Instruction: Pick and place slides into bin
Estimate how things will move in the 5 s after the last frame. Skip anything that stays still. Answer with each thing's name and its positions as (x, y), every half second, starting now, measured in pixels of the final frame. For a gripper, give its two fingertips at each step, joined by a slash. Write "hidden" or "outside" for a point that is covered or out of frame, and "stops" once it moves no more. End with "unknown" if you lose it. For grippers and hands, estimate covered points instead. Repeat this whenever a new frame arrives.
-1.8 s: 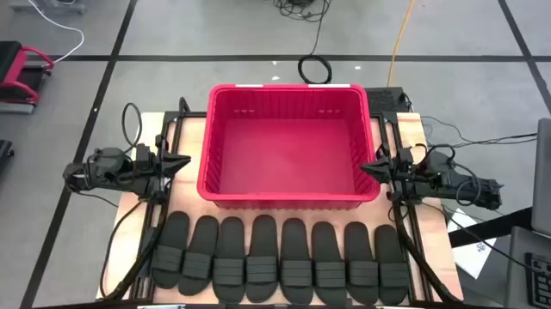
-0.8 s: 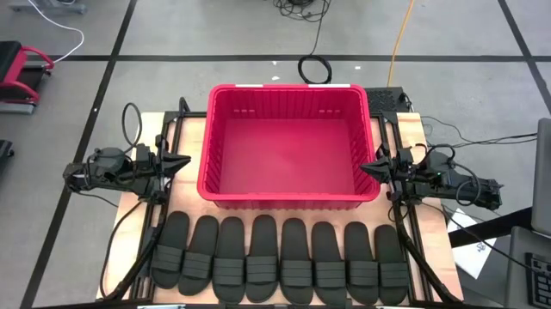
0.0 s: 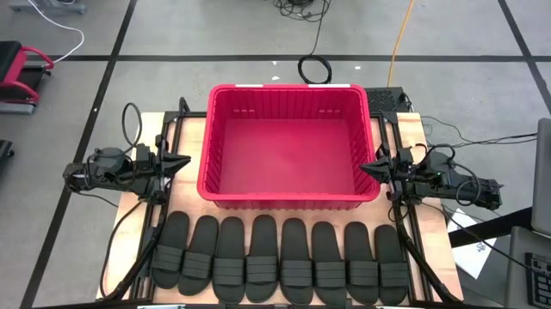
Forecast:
robot's right gripper: (361, 167)/(361, 167) (361, 167)/(361, 167) (361, 167)/(361, 167) (362, 164)/(362, 164) (374, 151)/(374, 151) (384, 181)/(382, 177) (405, 214)/(403, 212) (405, 230)/(403, 227) (404, 262)/(403, 260) (395, 268)/(391, 260) (393, 271)/(389, 262)

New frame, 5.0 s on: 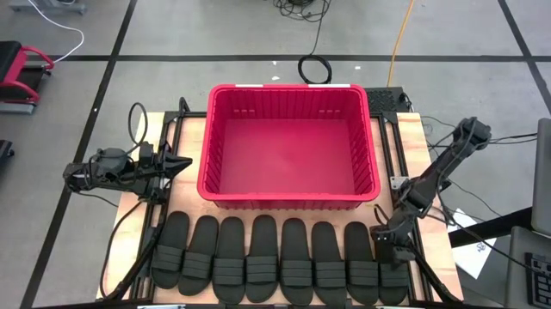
black slide sandal: (392, 264) (392, 264) (392, 264) (393, 265) (395, 273) (386, 271) (381, 211) (377, 136) (358, 111) (341, 125) (345, 146)
robot's right gripper: (393, 271)/(389, 262) (392, 277)/(388, 268) (389, 279)/(388, 277) (394, 281)/(394, 281) (404, 285)/(404, 285) (392, 286)/(392, 286) (365, 218)/(365, 218) (371, 142)/(371, 142) (352, 125)/(352, 125) (342, 143)/(342, 143) (341, 159)/(341, 159)

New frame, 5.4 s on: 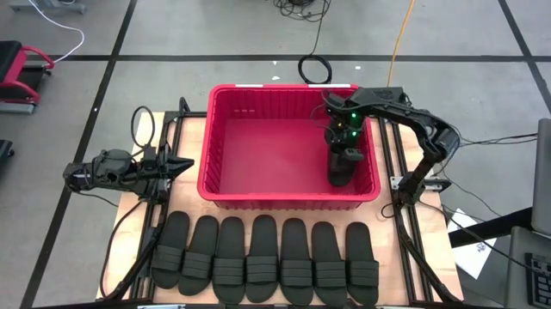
robot's right gripper: (340, 164)/(339, 163) (337, 161)/(337, 161) (335, 159)/(334, 158) (338, 159)/(337, 154) (337, 157)/(337, 150) (340, 153)/(340, 143) (340, 141)/(340, 129) (345, 137)/(345, 136) (356, 145)/(356, 145) (362, 174)/(362, 174) (370, 213)/(370, 213)

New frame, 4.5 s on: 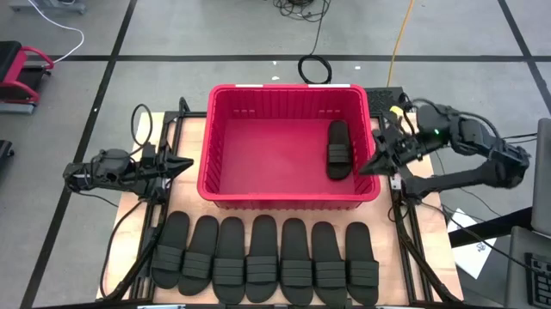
black slide sandal: (362, 264) (362, 264) (362, 264) (362, 264) (362, 264) (362, 264) (362, 264) (362, 264) (368, 263) (373, 247) (358, 137)
robot's right gripper: (362, 174)/(362, 174) (370, 213)/(370, 213) (395, 225)/(395, 225) (377, 243)/(377, 243) (373, 262)/(373, 262) (375, 268)/(372, 260) (368, 272)/(365, 262) (365, 280)/(363, 271) (374, 284)/(374, 284) (382, 268)/(382, 268) (354, 156)/(354, 156)

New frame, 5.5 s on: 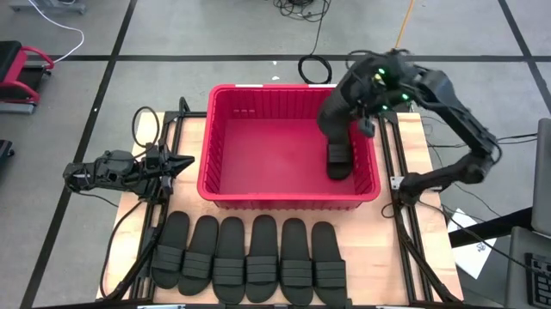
black slide sandal: (349, 99) (321, 124) (319, 134) (317, 144) (314, 154) (314, 154) (314, 153) (312, 151) stops
robot's right gripper: (343, 118)/(343, 117) (328, 139)/(328, 139) (316, 150)/(316, 150) (315, 156)/(315, 156) (317, 162)/(317, 162) (315, 161)/(315, 161) (315, 159)/(315, 155) (308, 148)/(307, 141) (304, 136)/(303, 130) (310, 145)/(308, 138) (309, 150)/(308, 142)

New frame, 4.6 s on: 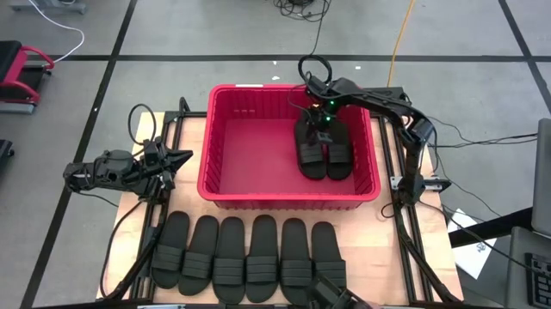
robot's right gripper: (309, 145)/(306, 137) (309, 151)/(308, 143) (314, 151)/(314, 150) (320, 151)/(320, 151) (321, 150)/(321, 150) (319, 149)/(319, 145) (321, 147)/(321, 138) (315, 140)/(315, 130) (291, 149)/(291, 145) (296, 160)/(296, 160) (305, 164)/(305, 164)

